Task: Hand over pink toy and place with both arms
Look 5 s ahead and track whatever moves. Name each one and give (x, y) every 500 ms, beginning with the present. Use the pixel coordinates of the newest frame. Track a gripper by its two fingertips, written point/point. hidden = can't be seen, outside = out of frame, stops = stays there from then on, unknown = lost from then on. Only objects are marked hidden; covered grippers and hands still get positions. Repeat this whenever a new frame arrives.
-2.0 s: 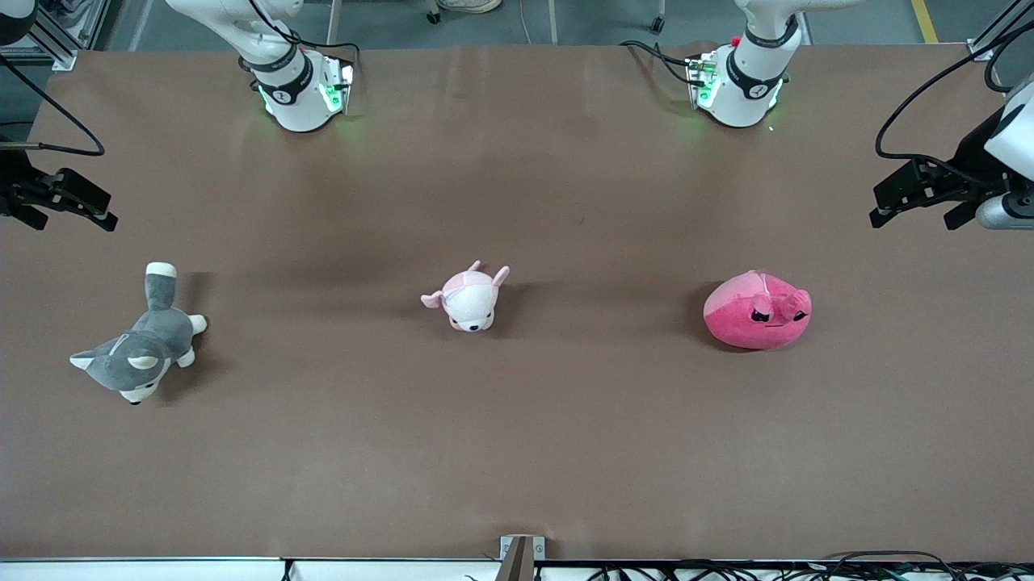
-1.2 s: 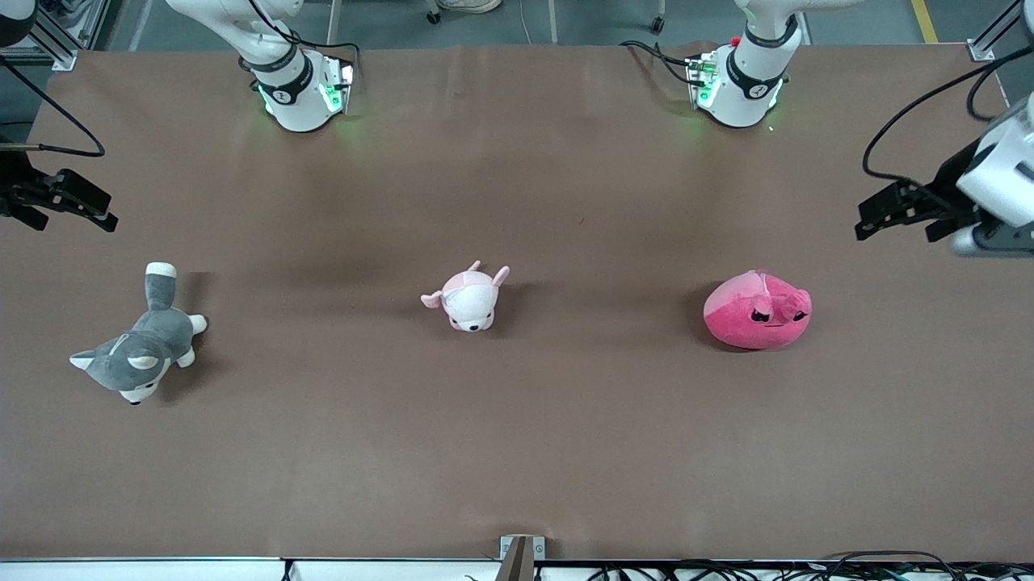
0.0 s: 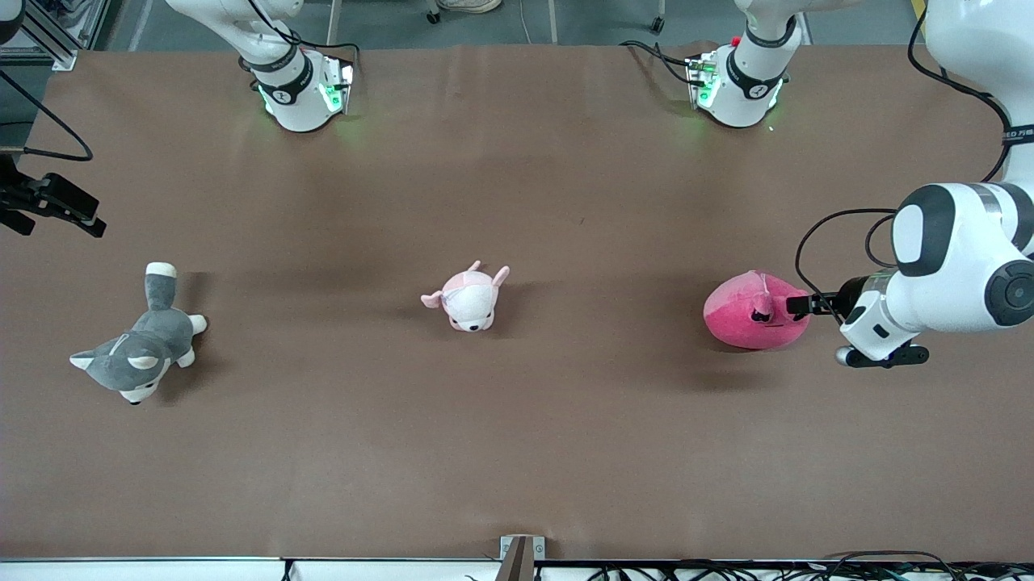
bright pink round plush toy: (756, 311) (756, 311) (765, 319) (696, 295) (574, 228) (480, 207) (456, 214) stops
robot's left gripper: (792, 306)/(838, 303) (797, 306)/(811, 304) (798, 306)/(802, 304) (734, 273)/(739, 271) (593, 204)/(599, 202) (476, 168)/(482, 167) (458, 179)/(464, 177) stops
robot's right gripper: (38, 231)/(103, 233) (52, 211)/(116, 212) (107, 254)/(172, 248) (142, 304)/(205, 295) (149, 287)/(209, 277) (177, 275)/(232, 256) (253, 249)/(283, 236) (329, 213)/(360, 198) (373, 190)/(403, 175) (393, 192)/(423, 177) (406, 198)/(436, 185)

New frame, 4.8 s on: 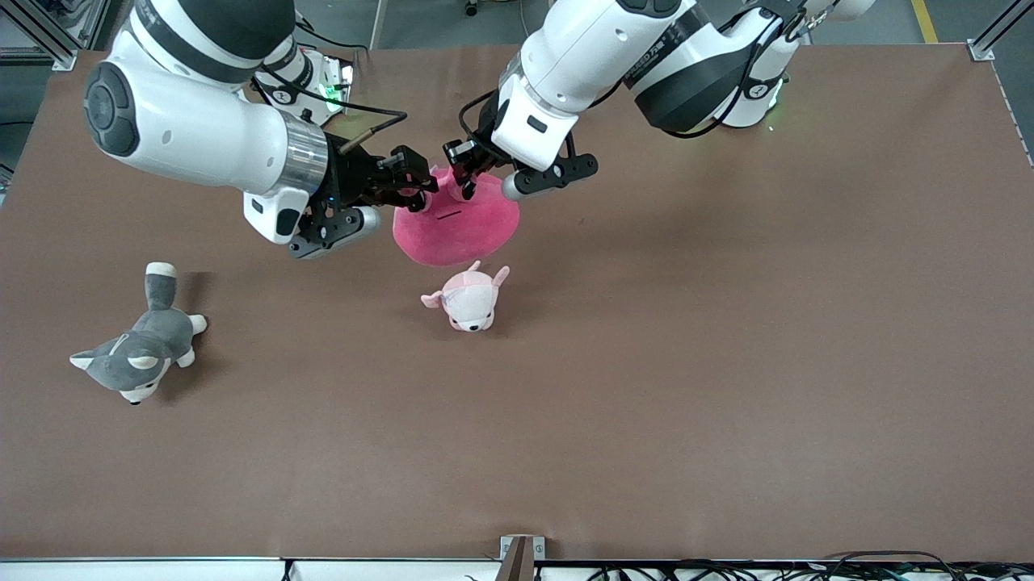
bright pink round plush toy: (456, 218) (456, 218) (449, 222) (357, 277) (330, 303) (303, 330) (304, 329) (299, 333) stops
robot's left gripper: (458, 180)/(463, 178) (458, 180)/(463, 178) (455, 181)/(467, 178) (470, 181)/(522, 171) (628, 114)/(693, 113) (792, 158)/(858, 156) (899, 207)/(959, 210) (908, 215)/(971, 218) (903, 220)/(971, 222) (917, 218)/(986, 218) (932, 204)/(1003, 204)
robot's right gripper: (407, 200)/(437, 186) (411, 194)/(430, 186) (414, 196)/(419, 193) (308, 257)/(313, 257) (276, 320)/(279, 320) (273, 320)/(277, 320) (273, 316)/(276, 315) (250, 326)/(262, 325) (155, 298)/(192, 300) (32, 244)/(95, 252) outside/(47, 236)

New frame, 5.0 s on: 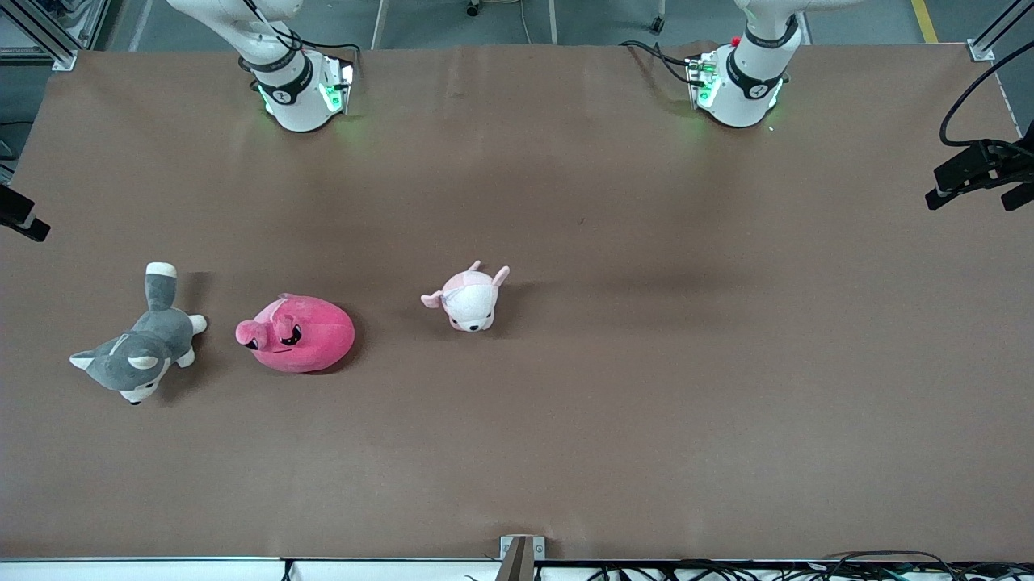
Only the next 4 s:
robot's right gripper: outside/(48, 236) outside/(49, 237) outside/(62, 238) (5, 219)/(74, 222) (7, 217)/(77, 219) (35, 217)/(105, 215) (36, 219)/(106, 218) (50, 224)/(117, 223) (44, 195)/(113, 194)

